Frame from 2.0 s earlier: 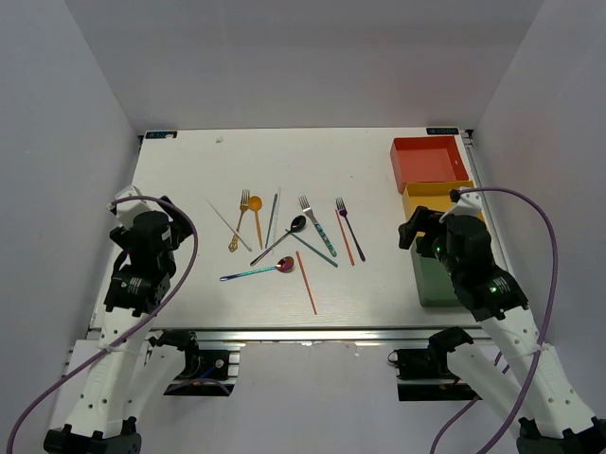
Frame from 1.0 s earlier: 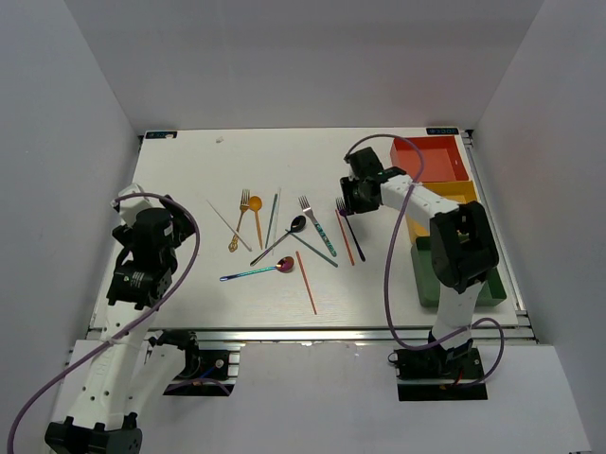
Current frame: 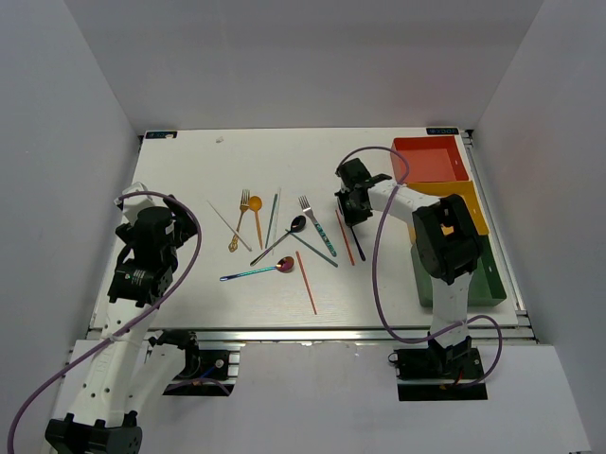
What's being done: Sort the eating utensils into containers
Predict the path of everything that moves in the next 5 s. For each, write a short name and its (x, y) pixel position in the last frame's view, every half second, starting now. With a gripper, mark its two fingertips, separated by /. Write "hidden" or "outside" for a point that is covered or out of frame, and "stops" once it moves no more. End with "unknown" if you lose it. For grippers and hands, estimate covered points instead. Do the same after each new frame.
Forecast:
purple fork: (350, 228) (356, 221) (383, 191) (406, 169) (426, 156) (430, 166) stops
silver fork with teal handle: (317, 225) (317, 225) (317, 225) (317, 225) (317, 225) (317, 225) (317, 225) (321, 219) (326, 210) (356, 187) (435, 140)
robot's right gripper: (350, 224)/(350, 224) (357, 217)/(357, 217) (421, 147)/(421, 147) (433, 139)/(433, 139) (427, 142)/(436, 155) (401, 114)/(423, 130) (310, 191)/(329, 186) (317, 233)/(329, 228) (322, 232)/(322, 232) (355, 178)/(356, 178) (427, 149)/(428, 150)

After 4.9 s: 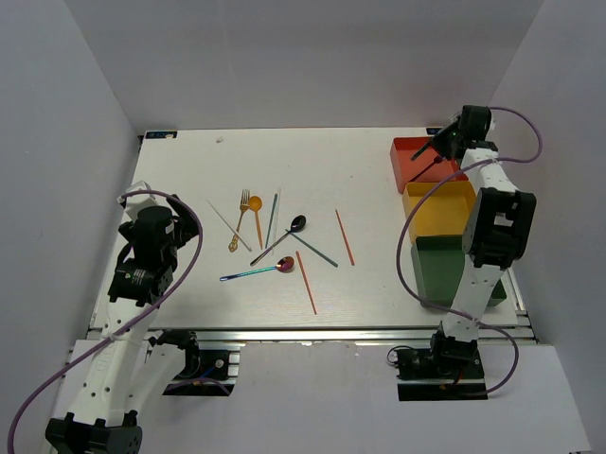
silver fork with teal handle: (436, 138) (432, 147) (429, 165) stops
gold fork: (240, 219) (240, 219) (240, 219) (240, 219) (240, 219) (240, 219) (238, 219) (238, 219) (240, 202) (254, 188) (272, 195)
robot's left gripper: (158, 234)/(188, 217) (158, 234)/(189, 217) (160, 232)/(190, 216) (198, 219)/(226, 208) (234, 215)/(251, 212) (235, 221)/(247, 219) (238, 219)/(241, 218) (239, 217)/(239, 217) (240, 204)/(240, 204) (258, 185)/(258, 185) (273, 192)/(273, 192)
robot's right gripper: (429, 142)/(430, 143) (422, 151)/(425, 157) (418, 141)/(430, 159) (353, 198)/(373, 202) (354, 231)/(375, 234) (351, 232)/(371, 234) (349, 231)/(368, 233) (349, 229)/(368, 231) (349, 228)/(368, 231) (339, 229)/(354, 228) (296, 231)/(311, 226)

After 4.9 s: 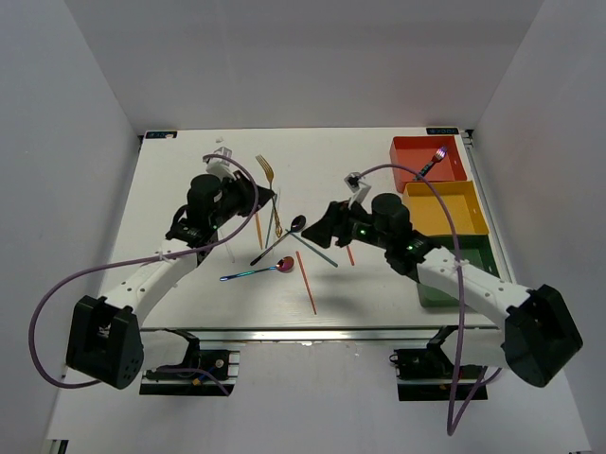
gold fork: (272, 195) (273, 199) (288, 196) (401, 159) (427, 149) (429, 155) (418, 166) stops
orange chopstick: (345, 237) (345, 237) (345, 237) (345, 237) (345, 237) (345, 237) (345, 237) (344, 237) (343, 237) (383, 211) (432, 200)
robot's left gripper: (273, 193)/(273, 193) (274, 199)/(274, 199) (264, 201)/(280, 192) (208, 197)/(239, 188) (200, 231)/(232, 226) (200, 232)/(232, 227) (195, 232)/(228, 226) stops
robot's right gripper: (302, 231)/(317, 226) (271, 219)/(284, 215) (277, 220)/(277, 220) (406, 174)/(406, 174) (438, 141)/(438, 141) (425, 147)/(433, 156) (400, 131)/(421, 145) (334, 232)/(355, 227) (342, 244)/(347, 243) (353, 238)/(353, 238) (437, 203)/(437, 203)

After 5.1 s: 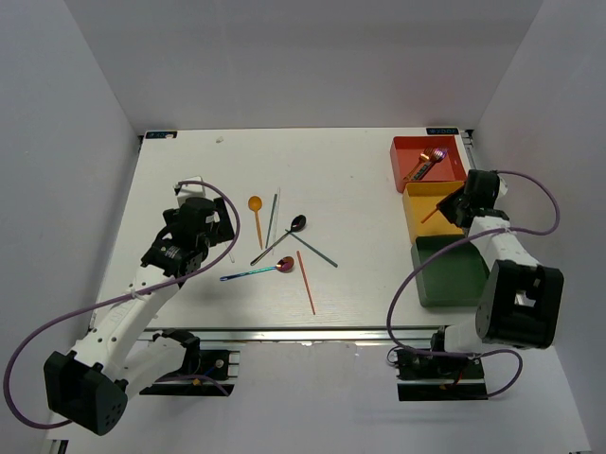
teal chopstick: (312, 249) (312, 249) (312, 249) (312, 249) (313, 250) (329, 264) (364, 206) (436, 200) (439, 215) hidden (438, 216)
robot's left gripper: (192, 231)/(224, 224) (193, 231)/(225, 224) (187, 231)/(220, 223) (186, 229)/(218, 221) (186, 229)/(219, 221) (187, 229)/(219, 221) (187, 230)/(220, 221) (187, 230)/(220, 221) (187, 230)/(220, 221) (177, 232)/(210, 220) (173, 231)/(205, 219)
robot's right gripper: (440, 206)/(440, 206) (435, 197)/(447, 212) (323, 206)/(340, 200) (315, 251)/(323, 243) (316, 253)/(317, 253) (333, 265)/(333, 265) (356, 218)/(356, 218) (445, 192)/(445, 192) (440, 191)/(451, 203) (324, 219)/(351, 218) (301, 266)/(311, 263)

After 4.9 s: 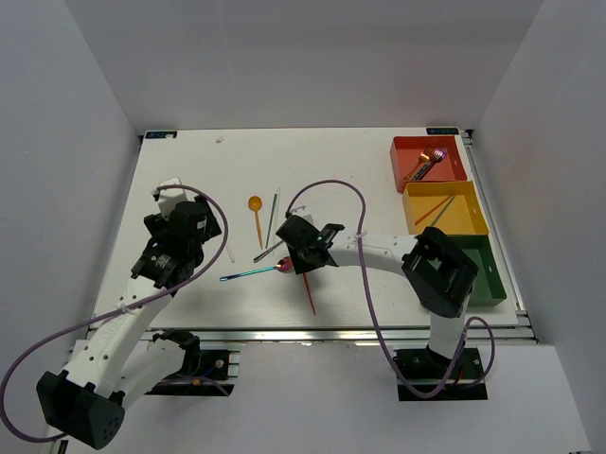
orange chopstick: (306, 283) (306, 283) (314, 279) (417, 206) (445, 210) (452, 219) stops
robot's left gripper: (173, 231)/(205, 219) (175, 231)/(208, 219) (177, 231)/(209, 220) (179, 230)/(212, 219) (181, 230)/(214, 220) (183, 230)/(216, 220) (209, 239)/(237, 226) (212, 248)/(228, 238) (220, 240)/(224, 238) (224, 236)/(225, 235) (226, 250)/(228, 249)
robot's right gripper: (301, 266)/(312, 262) (302, 269)/(308, 267) (311, 265)/(311, 265) (432, 190)/(432, 190) (458, 189)/(463, 196) (448, 175)/(460, 190) (369, 237)/(386, 241) (368, 245)/(385, 247) (367, 246)/(382, 248) (366, 245)/(381, 246) (352, 247)/(364, 247)

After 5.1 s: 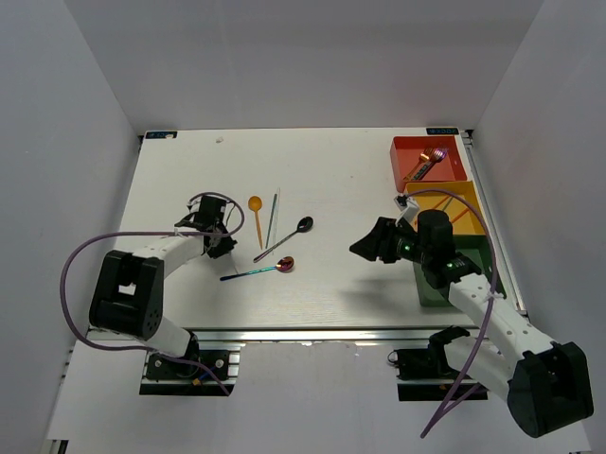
white chopstick: (228, 244) (240, 235) (254, 233) (259, 233) (305, 215) (404, 205) (440, 207) (437, 211) (436, 212) stops
robot's left gripper: (227, 250)/(229, 249) (241, 240)/(242, 239) (254, 235)/(255, 234) (260, 236)/(261, 236) (239, 236)/(261, 223) (200, 233)/(230, 224) (193, 232)/(225, 224) (194, 233)/(225, 225) (210, 232)/(239, 223) (254, 201)/(273, 196) (269, 212)/(277, 211)
robot's right gripper: (350, 247)/(362, 247) (319, 257)/(329, 256) (268, 260)/(279, 257) (253, 251)/(261, 249) (272, 242)/(272, 242) (414, 201)/(414, 202) (433, 212)/(433, 212) (427, 200)/(438, 216) (440, 181)/(451, 192) (430, 202)/(434, 205) (424, 210)/(428, 212)

